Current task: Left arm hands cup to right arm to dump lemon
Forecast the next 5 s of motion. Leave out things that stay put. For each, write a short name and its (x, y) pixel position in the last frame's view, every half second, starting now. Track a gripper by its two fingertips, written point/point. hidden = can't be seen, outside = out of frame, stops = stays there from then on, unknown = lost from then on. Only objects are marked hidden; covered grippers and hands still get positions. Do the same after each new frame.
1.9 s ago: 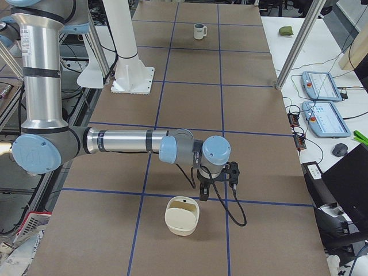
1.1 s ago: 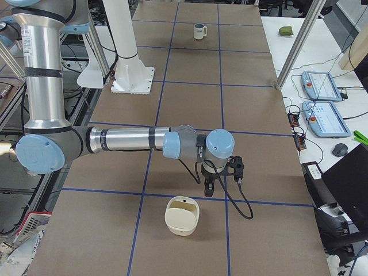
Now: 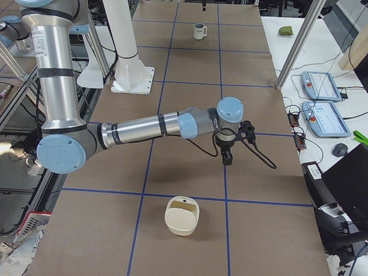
white mug: (200, 31) (200, 31) (200, 31) (200, 31) (206, 32) (221, 36) (233, 40) (233, 47) (229, 51) (225, 55) (221, 58)
robot's left gripper: (203, 8)/(204, 13) (200, 18)/(201, 24) (199, 24)/(199, 29) (199, 28)/(199, 30) (203, 24)/(203, 25) (218, 24)/(218, 24) (230, 37)/(231, 37) (229, 43)/(229, 43) (226, 47)/(226, 47) (222, 51)/(222, 51) (218, 54)/(218, 54)
robot's right gripper: (220, 144)/(225, 162) (221, 143)/(226, 161) (221, 142)/(226, 160) (221, 141)/(227, 159) (226, 135)/(233, 153) (236, 116)/(247, 130) (237, 82)/(246, 93) (219, 63)/(227, 72) (207, 59)/(215, 66) stops

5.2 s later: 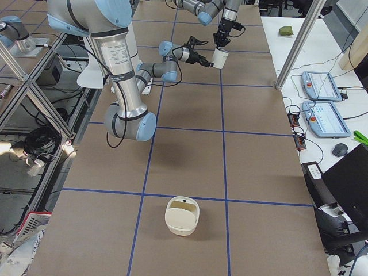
white mug: (219, 59) (215, 60) (212, 60) (210, 60) (209, 60) (208, 60) (209, 61) (213, 68) (217, 75) (219, 86) (211, 111)
robot's left gripper: (217, 54)/(217, 54) (212, 56)/(212, 56) (209, 56)/(209, 56) (207, 56)/(207, 56) (206, 56)/(206, 56) (206, 56)/(206, 56) (205, 56)/(206, 56) (203, 52)/(207, 55) (210, 43)/(218, 46) (217, 39)/(225, 42) (220, 39)/(228, 42)
robot's right gripper: (205, 60)/(213, 65) (205, 60)/(213, 65) (206, 60)/(213, 66) (206, 60)/(214, 66) (206, 60)/(214, 66) (206, 60)/(213, 66) (205, 61)/(213, 66) (206, 61)/(212, 66) (208, 65)/(214, 71) (222, 88)/(225, 97) (223, 112)/(227, 125)

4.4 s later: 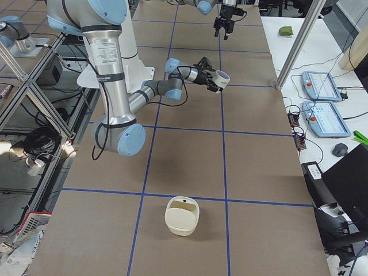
white mug: (220, 81) (212, 105) (204, 130) (193, 154) (184, 171) (182, 178) (181, 181) stops
yellow lemon: hidden hidden hidden hidden (181, 168) hidden hidden hidden hidden (185, 208) hidden
robot's left gripper: (216, 39)/(225, 42) (220, 39)/(228, 42) (221, 37)/(228, 40) (222, 36)/(228, 39) (222, 35)/(229, 38) (223, 33)/(230, 36) stops
robot's right gripper: (218, 82)/(222, 90) (226, 107)/(229, 119) (209, 127)/(212, 143) (190, 149)/(191, 167) (184, 162)/(181, 180) (185, 168)/(180, 182) (189, 170)/(181, 179) (196, 176)/(187, 178) (195, 180)/(186, 176) (195, 183)/(186, 176) (194, 180)/(185, 173)

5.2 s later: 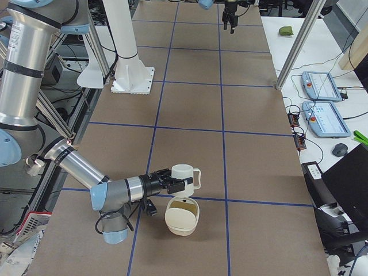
white mug: (183, 180) (184, 175) (184, 171) (184, 166) (214, 152) (243, 137) (252, 123) (261, 108) (251, 88) (228, 64) (219, 55)
robot's left gripper: (225, 32)/(231, 35) (225, 32)/(232, 35) (225, 32)/(232, 35) (226, 31)/(232, 35) (226, 31)/(232, 34) (226, 31)/(231, 35) (225, 31)/(230, 35) (224, 32)/(230, 35) (224, 33)/(230, 36) (224, 34)/(230, 35) (220, 38)/(225, 38)
robot's right gripper: (193, 178)/(184, 172) (191, 169)/(183, 172) (183, 162)/(178, 174) (187, 150)/(185, 168) (209, 139)/(211, 160) (240, 134)/(249, 152) (260, 126)/(272, 136) (256, 95)/(266, 99) (237, 71)/(244, 73) (223, 62)/(228, 64) (217, 56)/(222, 58)

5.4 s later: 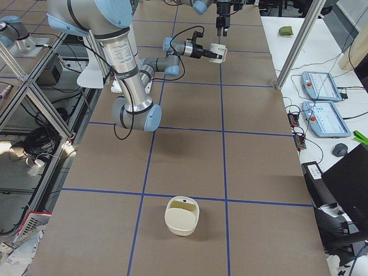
white mug: (217, 53) (217, 53) (217, 53) (217, 53) (217, 53) (217, 53) (217, 53) (222, 48) (235, 36) (233, 30) (231, 24)
robot's left gripper: (217, 41)/(222, 41) (213, 45)/(217, 46) (213, 47)/(216, 48) (214, 49)/(216, 50) (213, 51)/(214, 51) (213, 51)/(214, 52) (213, 51)/(214, 51) (217, 47)/(217, 47) (232, 35)/(232, 35) (242, 30)/(243, 30) (236, 21)/(236, 21)
robot's right gripper: (217, 56)/(222, 58) (217, 56)/(222, 57) (216, 56)/(221, 57) (216, 56)/(221, 58) (216, 56)/(221, 58) (216, 56)/(221, 58) (215, 57)/(221, 58) (215, 57)/(221, 58) (215, 55)/(221, 57) (218, 51)/(225, 57) (234, 61)/(240, 72)

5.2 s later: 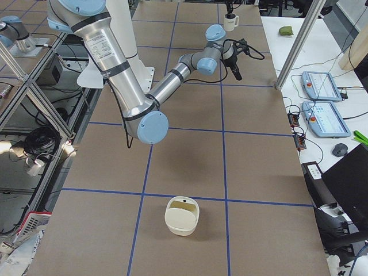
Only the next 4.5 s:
white mug: (231, 22) (218, 23) (206, 25) (200, 31) stops
robot's left gripper: (228, 19)/(228, 19) (212, 17)/(212, 18) (204, 22)/(204, 22) (199, 28)/(199, 28) (197, 23)/(199, 28) (207, 13)/(206, 19) outside/(213, 4) outside/(209, 1) stops
robot's right gripper: (235, 68)/(240, 80) (225, 88)/(228, 101) (212, 110)/(216, 123) (211, 115)/(214, 127) (209, 114)/(213, 128) (210, 119)/(213, 133) (215, 140)/(219, 156) (214, 155)/(217, 174) (210, 162)/(211, 182) (205, 170)/(206, 190)

